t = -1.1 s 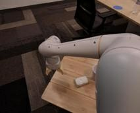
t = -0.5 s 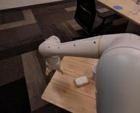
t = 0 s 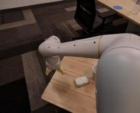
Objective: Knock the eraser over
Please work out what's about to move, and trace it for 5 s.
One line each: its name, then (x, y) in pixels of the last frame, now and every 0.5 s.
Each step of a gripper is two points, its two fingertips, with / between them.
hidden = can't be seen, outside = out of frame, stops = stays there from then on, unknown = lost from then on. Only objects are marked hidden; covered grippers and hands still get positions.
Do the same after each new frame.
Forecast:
robot's right gripper: (49, 74)/(63, 72) (49, 74)/(63, 72) (49, 74)/(63, 72) (49, 74)/(63, 72) (49, 74)/(63, 72) (49, 74)/(63, 72) (50, 75)/(64, 73) (60, 77)/(74, 78) (73, 79)/(87, 80) (75, 83)/(90, 85) (85, 90)/(100, 94)

